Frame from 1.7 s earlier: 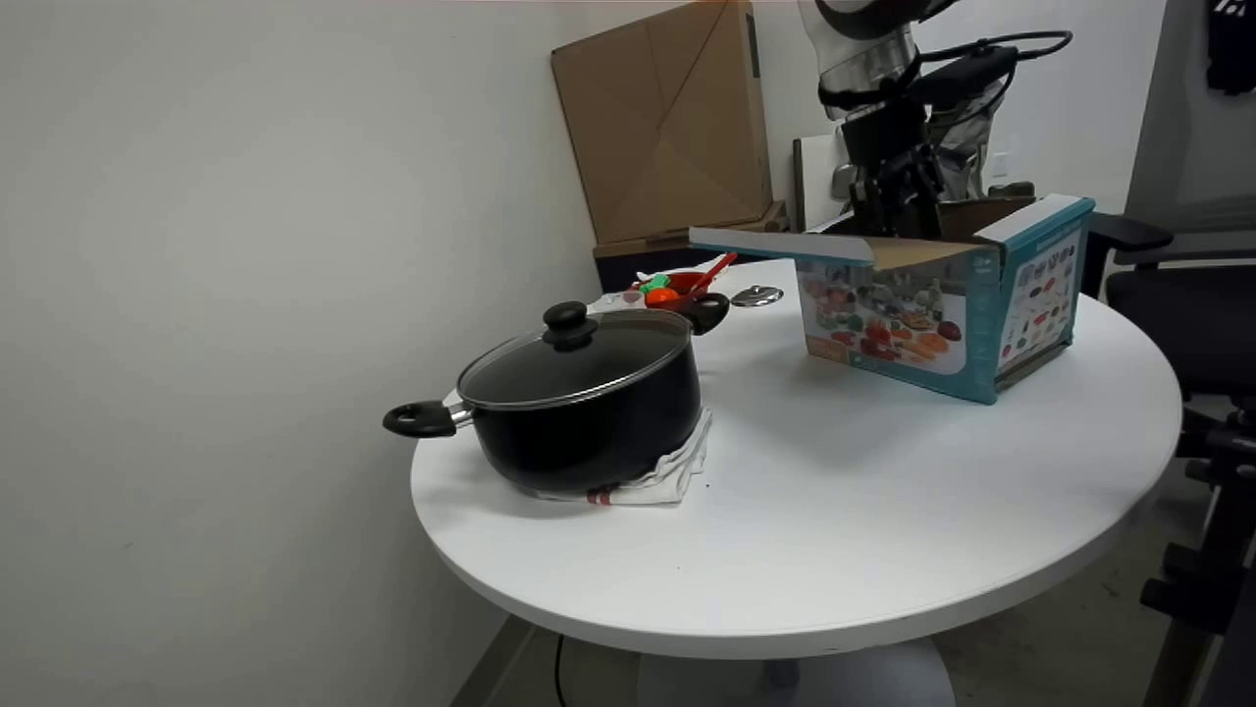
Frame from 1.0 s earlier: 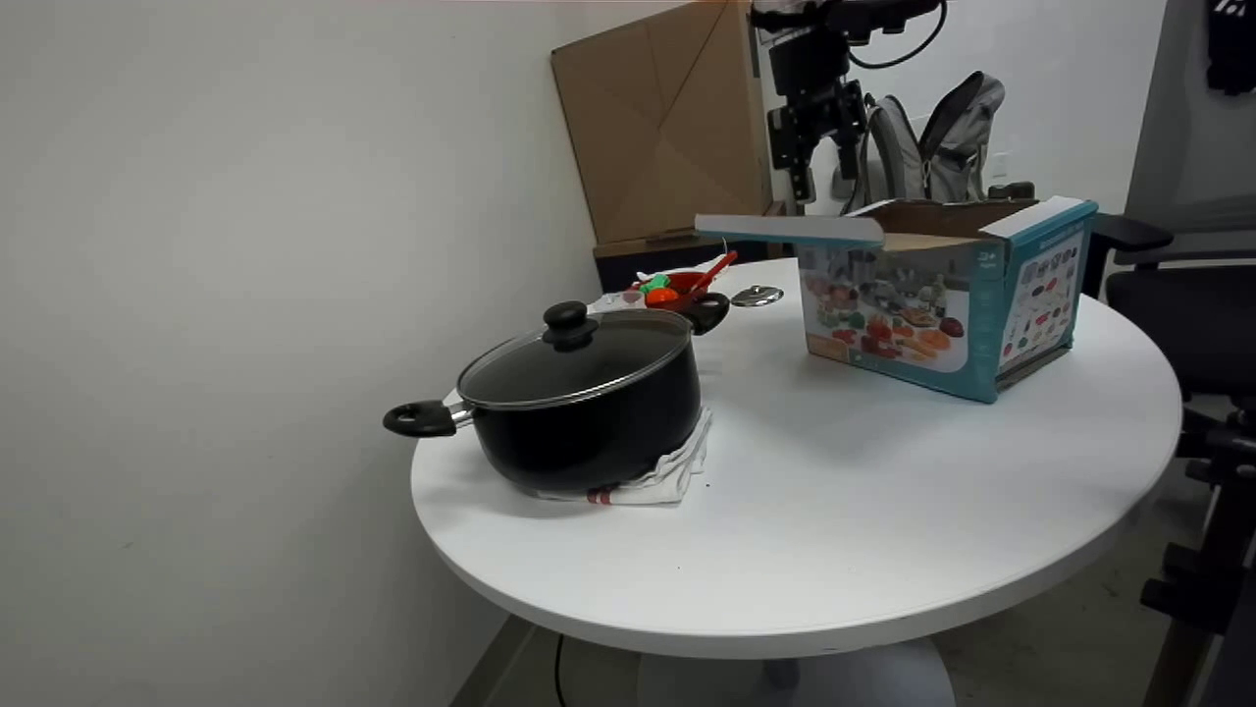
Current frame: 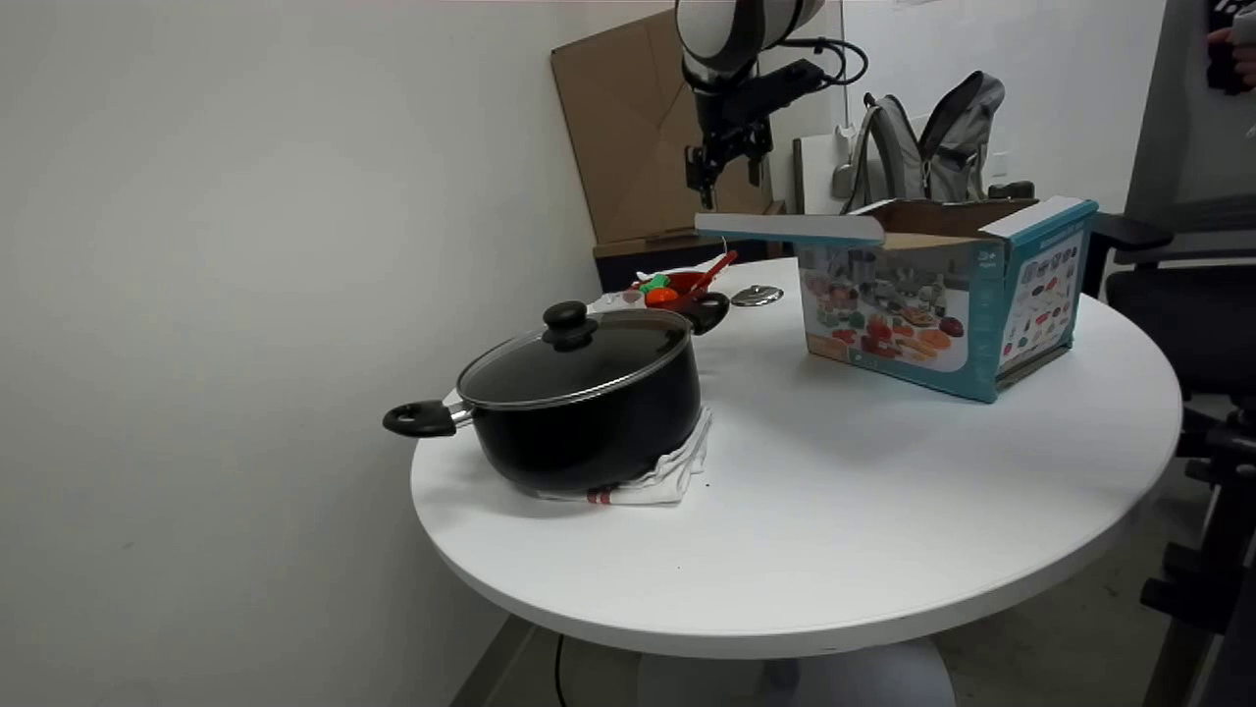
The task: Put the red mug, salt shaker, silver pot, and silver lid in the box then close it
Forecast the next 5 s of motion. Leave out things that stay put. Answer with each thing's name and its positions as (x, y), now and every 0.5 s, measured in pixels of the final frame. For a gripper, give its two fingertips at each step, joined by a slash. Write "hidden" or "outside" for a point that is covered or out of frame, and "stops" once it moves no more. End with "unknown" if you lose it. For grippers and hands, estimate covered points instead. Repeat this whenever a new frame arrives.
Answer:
small silver lid: (757, 297) (757, 297) (757, 297) (757, 297) (757, 297) (757, 297) (758, 295) (758, 293) (752, 288) (738, 269) (724, 250)
gripper: (755, 185)/(714, 210) (767, 220)/(726, 244) (785, 216)/(744, 239) (793, 237)/(755, 261) (783, 252)/(748, 277) (775, 261)/(742, 285) (775, 279)/(751, 296) (766, 283)/(758, 288) (761, 280)/(753, 285) (756, 263)/(748, 268) (742, 239)/(735, 245)

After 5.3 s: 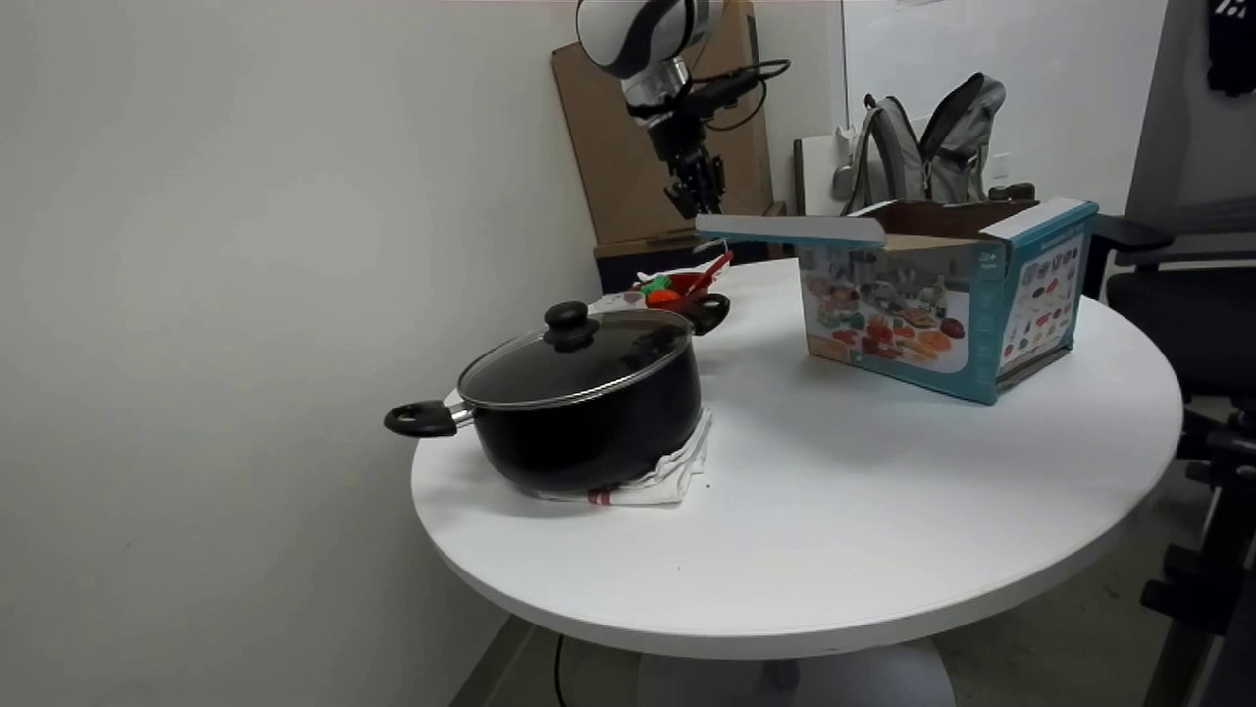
small silver lid: (716, 240) (703, 209) (727, 186) (774, 172) (841, 168) (931, 172) (994, 177) (973, 181) (964, 204) hidden hidden
gripper: (726, 227)/(720, 233) (706, 198)/(701, 204) (725, 175)/(719, 181) (776, 161)/(771, 166) (838, 157)/(834, 163) (924, 158)/(921, 165) (1015, 165)/(1009, 174) (969, 159)/(961, 168) (971, 202)/(961, 210) (956, 244)/(946, 252) (938, 281)/(929, 290)

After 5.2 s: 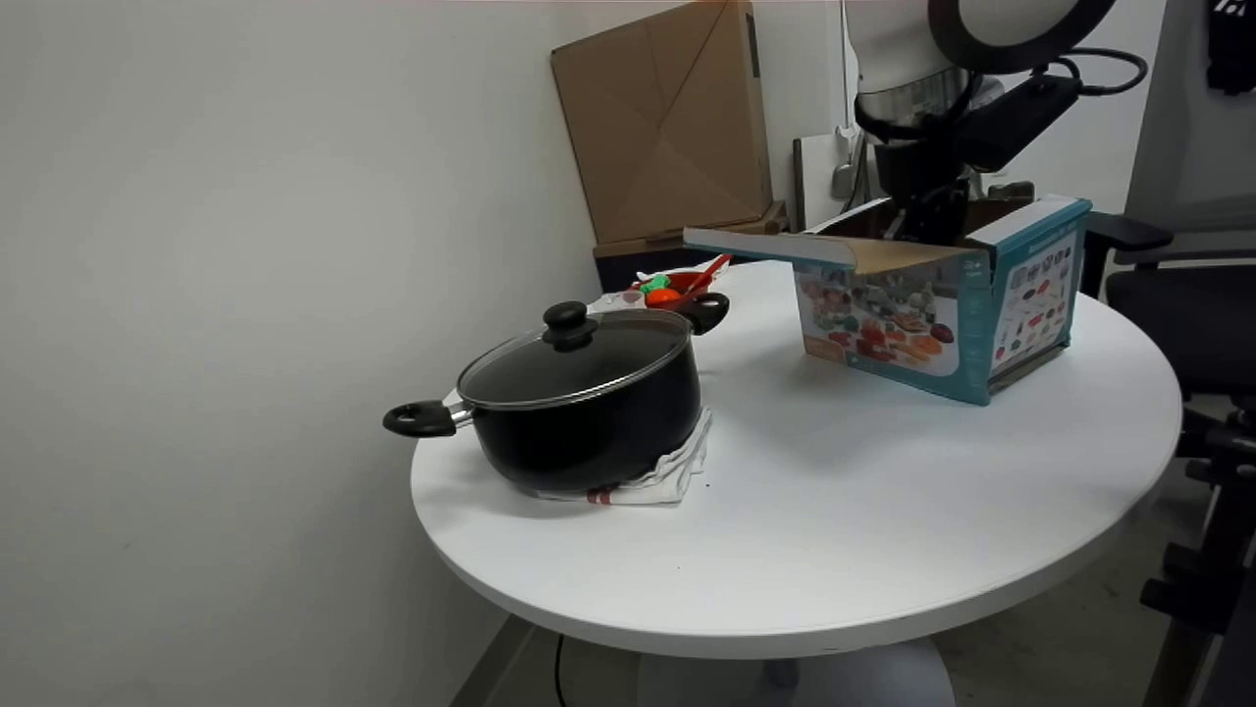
gripper: (941, 280)/(924, 297) (950, 262)/(909, 299) (946, 219)/(896, 249) (974, 162)/(927, 189) (1016, 123)/(999, 150) (972, 51)/(987, 80) (922, 58)/(967, 87) (907, 77)/(926, 119) (925, 149)/(893, 194) (927, 204)/(868, 241) (896, 199)/(824, 226)

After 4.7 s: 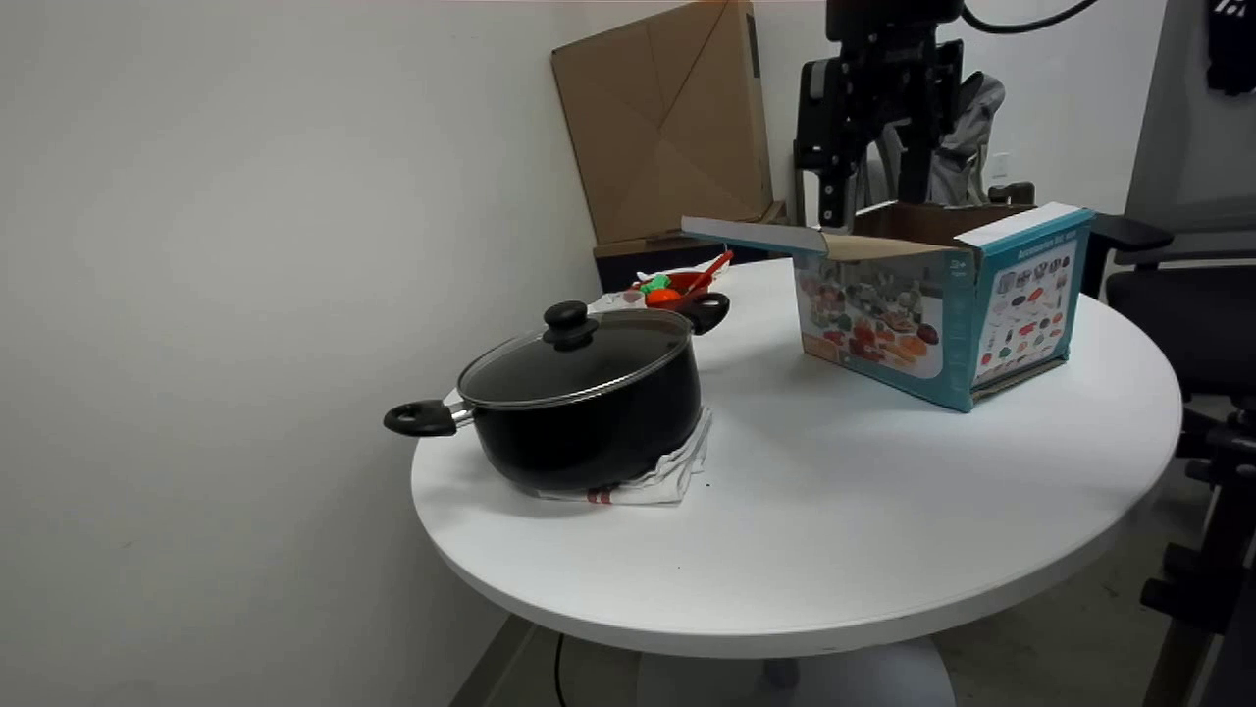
teal cardboard toy box: (926, 297) (926, 297) (926, 297) (926, 296) (926, 291) (917, 277) (907, 262) (911, 256) (973, 290) (988, 301) (962, 308)
gripper: (907, 204)/(839, 234) (891, 201)/(818, 228) (863, 229)/(789, 258) (840, 267)/(800, 286) (808, 256)/(806, 256) (780, 151)/(778, 151) (896, 79)/(895, 79) (1026, 105)/(1024, 105) (1122, 176)/(1120, 177) (1135, 206)/(1134, 206) (1122, 201)/(1091, 213)

